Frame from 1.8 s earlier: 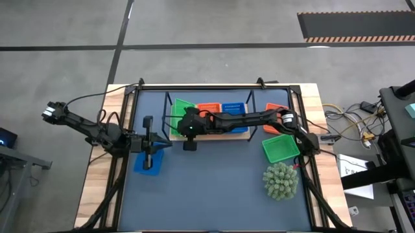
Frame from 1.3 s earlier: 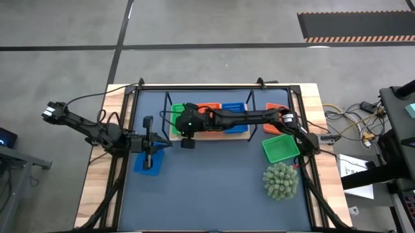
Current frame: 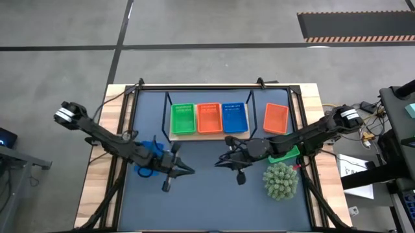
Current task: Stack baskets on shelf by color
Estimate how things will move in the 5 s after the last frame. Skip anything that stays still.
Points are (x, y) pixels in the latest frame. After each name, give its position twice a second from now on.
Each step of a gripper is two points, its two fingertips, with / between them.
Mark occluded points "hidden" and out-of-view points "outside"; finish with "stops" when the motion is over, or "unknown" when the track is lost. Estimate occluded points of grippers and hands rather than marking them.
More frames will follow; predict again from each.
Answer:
blue plastic basket: (149, 159) (149, 159) (149, 159) (149, 159) (150, 159) (163, 173) (190, 177) (218, 142) (230, 111) stops
robot's left gripper: (194, 171)/(194, 171) (186, 172)/(186, 173) (151, 183)/(151, 184) (146, 171)/(145, 176) (146, 171)/(145, 175) (162, 187)/(162, 187) (188, 194)/(188, 194) (216, 158)/(216, 158) (229, 130)/(229, 130) stops
robot's right gripper: (214, 165)/(214, 164) (230, 169)/(230, 169) (230, 166)/(230, 166) (232, 167)/(232, 167) (233, 167)/(233, 167) (235, 167)/(235, 167) (246, 165)/(246, 165) (249, 148)/(249, 148) (261, 146)/(261, 146) stops

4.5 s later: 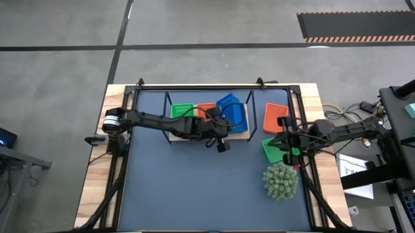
robot's left gripper: (230, 127)/(230, 127) (231, 128)/(231, 128) (231, 128)/(231, 128) (231, 128)/(231, 128) (230, 126)/(231, 130) (232, 153)/(232, 157) (215, 168)/(215, 168) (196, 156)/(196, 156) (186, 151)/(186, 151) stops
robot's right gripper: (264, 147)/(264, 147) (264, 147)/(264, 147) (264, 147)/(264, 147) (264, 147)/(264, 147) (264, 147)/(264, 147) (263, 146)/(263, 146) (250, 144)/(250, 144) (238, 147)/(238, 147) (233, 143)/(233, 143) (228, 136)/(228, 136) (228, 133)/(228, 133)

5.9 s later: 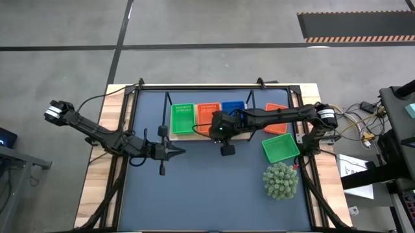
green plastic basket: (281, 148) (281, 148) (281, 148) (281, 148) (281, 148) (281, 148) (278, 150) (265, 159) (226, 168) (203, 134) (190, 117)
robot's left gripper: (185, 151)/(185, 151) (186, 150)/(186, 150) (186, 150)/(186, 150) (186, 151)/(186, 151) (186, 151)/(186, 151) (186, 151)/(186, 151) (186, 151)/(186, 151) (186, 151)/(186, 151) (186, 151)/(186, 151) (184, 151)/(184, 151) (176, 155)/(176, 155)
robot's right gripper: (213, 137)/(213, 137) (229, 158)/(229, 158) (241, 170)/(241, 170) (255, 165)/(255, 165) (263, 149)/(264, 149) (264, 155)/(270, 150) (261, 156)/(264, 153) (256, 166)/(256, 166) (231, 177)/(231, 176) (208, 149)/(208, 148) (188, 128)/(188, 128)

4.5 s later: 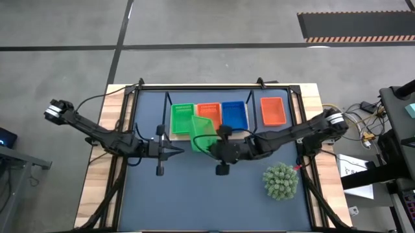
green plastic basket: (203, 134) (190, 117) (185, 116) stops
robot's left gripper: (184, 151)/(184, 151) (176, 155)/(176, 155) (176, 154)/(176, 154) (176, 154)/(176, 154) (185, 142)/(185, 142) (187, 128)/(187, 128) (188, 128)/(188, 128) (189, 129)/(189, 129) (188, 131)/(188, 131) (199, 134)/(199, 134) (192, 128)/(192, 128)
robot's right gripper: (208, 149)/(208, 148) (188, 128)/(188, 128) (186, 126)/(186, 126) (185, 129)/(186, 124) (209, 145)/(209, 144) (229, 155)/(229, 155) (231, 155)/(231, 155) stops

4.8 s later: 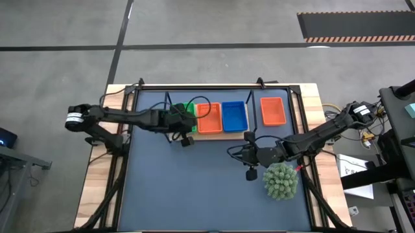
robot's left gripper: (194, 125)/(194, 125) (191, 131)/(191, 131) (200, 136)/(200, 136) (208, 128)/(208, 128) (206, 132)/(206, 132) (205, 136)/(205, 136) (203, 137)/(203, 137) (206, 137)/(206, 137) (217, 140)/(217, 140) (218, 131)/(218, 131) (214, 135)/(214, 135)
robot's right gripper: (230, 156)/(230, 156) (239, 154)/(239, 154) (245, 151)/(245, 151) stops

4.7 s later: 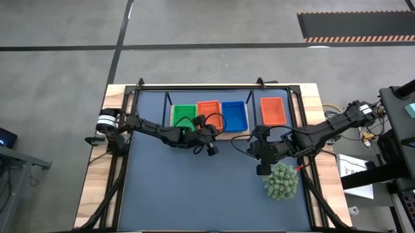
robot's left gripper: (218, 131)/(218, 131) (199, 137)/(199, 137) (190, 135)/(190, 135) (193, 142)/(193, 142) (200, 153)/(200, 153) (195, 140)/(195, 140) (184, 139)/(184, 139) stops
robot's right gripper: (246, 152)/(246, 152) (247, 152)/(247, 152) (246, 152)/(246, 152) (247, 152)/(247, 152) (252, 141)/(252, 141) (267, 121)/(267, 121) (275, 128)/(277, 125) (263, 122)/(268, 119) (266, 126)/(270, 123) (261, 122)/(265, 119) (263, 121)/(264, 120)

